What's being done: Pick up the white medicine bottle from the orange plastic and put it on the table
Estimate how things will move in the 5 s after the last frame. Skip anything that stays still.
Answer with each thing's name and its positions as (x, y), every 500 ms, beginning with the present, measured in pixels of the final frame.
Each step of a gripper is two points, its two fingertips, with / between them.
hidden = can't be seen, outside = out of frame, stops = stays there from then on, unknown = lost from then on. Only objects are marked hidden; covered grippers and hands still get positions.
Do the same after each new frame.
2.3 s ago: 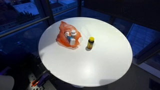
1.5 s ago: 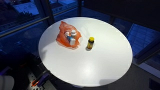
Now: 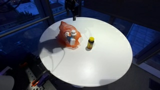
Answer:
white bottle with blue label: (71, 40) (71, 40) (71, 40) (71, 40) (71, 40) (71, 40) (72, 40) (74, 40) (75, 39) stops
gripper: (74, 21)/(68, 16) (76, 27)/(71, 22) (77, 26)/(72, 22) (76, 29)/(71, 24) (76, 33)/(71, 28) (76, 36)/(71, 31) (74, 36)/(70, 32) (74, 33)/(72, 32) (74, 33)/(72, 32) (77, 33)/(72, 29) (77, 32)/(72, 28)

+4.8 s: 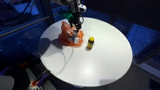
white medicine bottle with yellowish label: (75, 34) (75, 34) (76, 32) (76, 29) (80, 26) (82, 31) (85, 36) (84, 42) (83, 47) stops
gripper: (77, 32)/(72, 28) (77, 33)/(72, 29) (77, 31)/(74, 29) (77, 26)/(75, 24) (81, 22)/(78, 20) (85, 26)/(82, 24) (87, 33)/(84, 30) (85, 40)/(83, 37) (85, 44)/(82, 41) (86, 45)/(82, 41) (83, 35)/(77, 29)

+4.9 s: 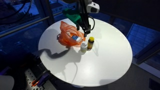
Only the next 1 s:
gripper: (85, 37)/(78, 31) (73, 25)/(65, 20) (68, 10)/(59, 6)

